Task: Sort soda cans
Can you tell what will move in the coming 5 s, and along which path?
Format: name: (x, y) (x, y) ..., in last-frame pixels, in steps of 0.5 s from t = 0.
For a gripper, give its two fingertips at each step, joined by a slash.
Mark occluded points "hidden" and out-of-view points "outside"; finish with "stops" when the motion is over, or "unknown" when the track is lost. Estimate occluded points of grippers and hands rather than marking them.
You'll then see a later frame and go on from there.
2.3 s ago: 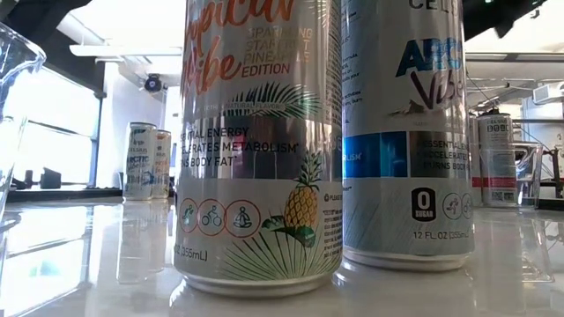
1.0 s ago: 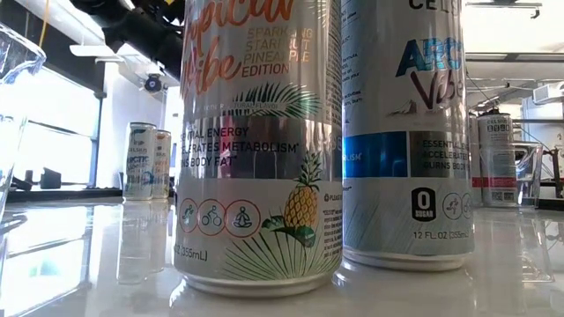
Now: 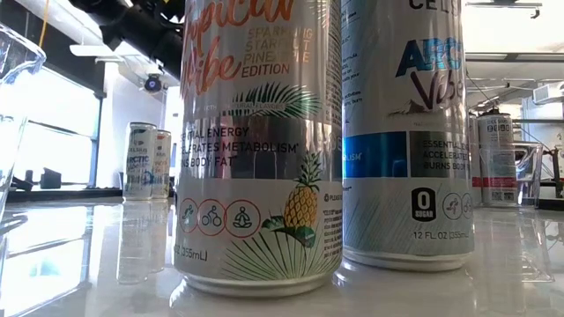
robot's left gripper: (247, 116)/(260, 107) (250, 111)/(263, 101) (251, 110)/(265, 100) (251, 110)/(264, 100) (251, 110)/(264, 100) (251, 111)/(265, 99) (250, 112)/(265, 100) (249, 114)/(264, 101) (248, 116)/(262, 104) (245, 118)/(259, 107) (226, 99)/(241, 89)
robot's right gripper: (307, 104)/(315, 108) (405, 98)/(418, 100) (418, 134)/(432, 136) (422, 150)/(435, 150) (422, 148)/(443, 148) (392, 112)/(411, 119) (351, 131)/(360, 132) (366, 177)/(356, 168) (367, 198)/(355, 186) (360, 196)/(348, 187) (353, 194)/(345, 188)

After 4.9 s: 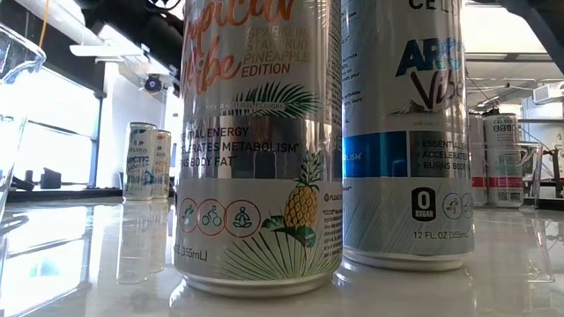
robot's left gripper: (235, 107)/(249, 96) (213, 88)/(228, 78) (212, 90)/(227, 81) (234, 117)/(248, 114) (242, 123)/(257, 121) (270, 138)/(287, 135) (293, 185)/(312, 191) (290, 196)/(305, 202) (251, 107)/(255, 93) (265, 54)/(264, 35) (265, 51)/(263, 31)
robot's right gripper: (357, 195)/(348, 188) (338, 191)/(329, 186) (311, 139)/(303, 141) (360, 178)/(354, 176) (319, 176)/(316, 176) (324, 110)/(325, 113) (359, 100)/(361, 104) (366, 137)/(369, 139) (356, 119)/(360, 125) (315, 15)/(311, 48) outside/(283, 15)

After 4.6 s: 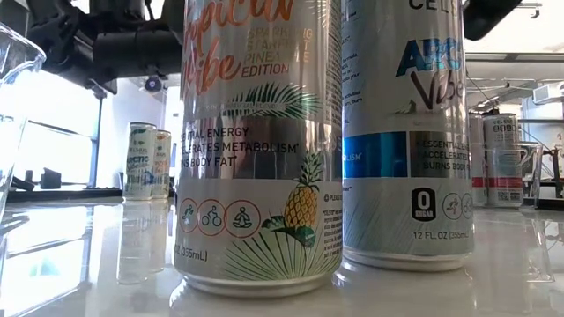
white can with yellow band: hidden hidden hidden hidden hidden hidden (557, 145) (558, 138) (560, 119) stops
robot's left gripper: (265, 54)/(264, 34) (265, 51)/(263, 31) (260, 94)/(264, 78) (257, 102)/(261, 87) (254, 98)/(258, 82) (254, 98)/(258, 82) (254, 98)/(258, 81) (254, 96)/(258, 78) (254, 95)/(257, 78) (253, 85)/(254, 68) (246, 70)/(246, 53)
robot's right gripper: (310, 0)/(301, 36) outside/(282, 15) outside outside outside outside (562, 83)/outside (558, 86)/outside outside outside outside

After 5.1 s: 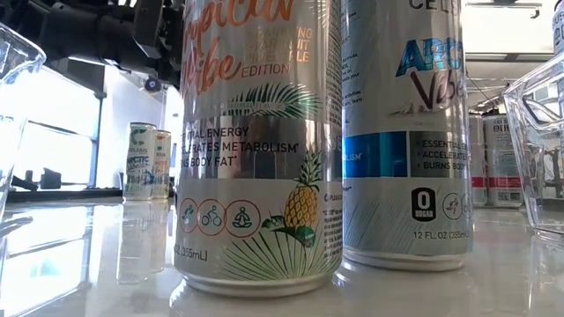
Tropical Vibe can with pineapple print: (259, 141) (259, 141) (244, 138) (221, 134) hidden hidden hidden hidden hidden hidden hidden
robot's left gripper: (245, 75)/(246, 58) (244, 79)/(245, 61) (244, 80)/(245, 61) (244, 80)/(245, 61) (242, 79)/(243, 59) (242, 78)/(243, 59) (242, 77)/(244, 57) (242, 77)/(244, 57) (242, 76)/(244, 56) (243, 81)/(251, 65) (264, 106)/(277, 103)
robot's right gripper: outside outside outside outside outside outside outside outside outside outside (401, 1)/(398, 17)

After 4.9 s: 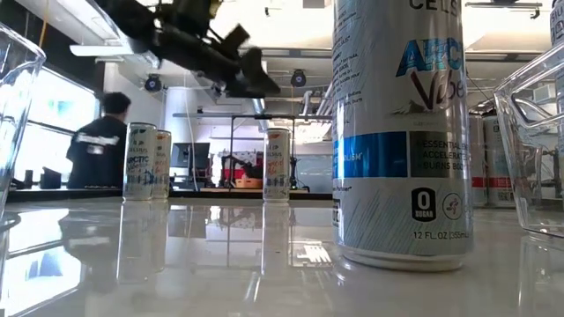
white Tropical Vibe can: (277, 166) (278, 166) (293, 157) (308, 149) (314, 151) (311, 156) (306, 157) hidden hidden hidden hidden
robot's left gripper: (265, 98)/(279, 93) (270, 131)/(282, 129) (276, 147)/(288, 144) (306, 122)/(312, 114) (318, 124)/(325, 117) (313, 119)/(319, 110) (293, 111)/(296, 101) (273, 102)/(280, 94) (248, 126)/(259, 120) (237, 127)/(248, 122) (238, 119)/(248, 112)
robot's right gripper: (407, 1)/(404, 17) (392, 14)/(389, 30) (373, 30)/(370, 46) (321, 56)/(324, 71) (308, 98)/(312, 110) (298, 114)/(303, 123) (297, 119)/(304, 128) (289, 128)/(294, 134) (285, 115)/(291, 122) (390, 8)/(402, 20) outside/(534, 15)

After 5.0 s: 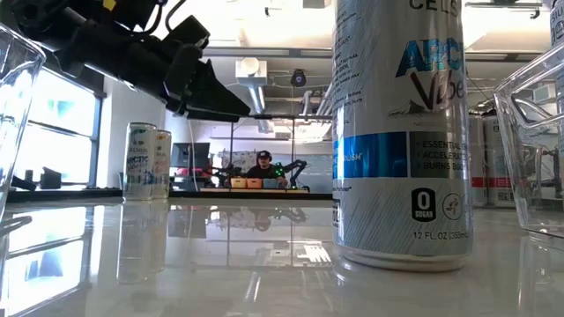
white can with yellow band: (561, 114) (561, 114) (553, 113) (547, 113) (543, 113) stops
robot's left gripper: (238, 119)/(248, 112) (239, 116)/(249, 108) (246, 97)/(258, 83) (246, 98)/(258, 82) (247, 98)/(259, 82) (247, 79)/(261, 69) (208, 49)/(224, 50) (152, 116)/(175, 115) (156, 137)/(179, 139) (154, 122)/(177, 123) (149, 143)/(172, 146)
robot's right gripper: outside/(534, 15) outside outside outside outside outside outside outside stops

